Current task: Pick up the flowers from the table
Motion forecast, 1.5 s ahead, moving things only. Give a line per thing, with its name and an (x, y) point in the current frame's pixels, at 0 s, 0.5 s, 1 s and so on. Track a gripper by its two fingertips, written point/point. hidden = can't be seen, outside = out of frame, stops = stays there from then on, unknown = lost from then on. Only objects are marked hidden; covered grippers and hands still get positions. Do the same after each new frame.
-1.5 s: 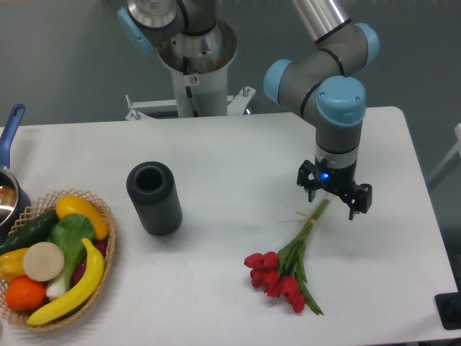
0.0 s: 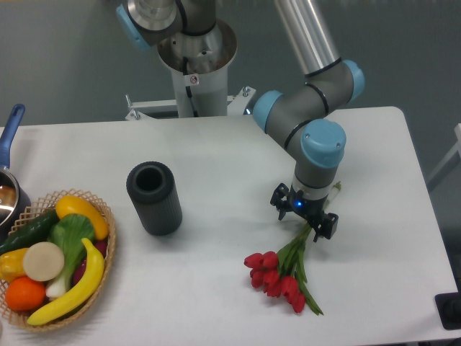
red tulip bouquet: (289, 262) (288, 260) (294, 260) (303, 261)
gripper: (281, 219)/(316, 241) (285, 232)/(307, 246) (299, 234)/(307, 238) (306, 231)/(316, 233)

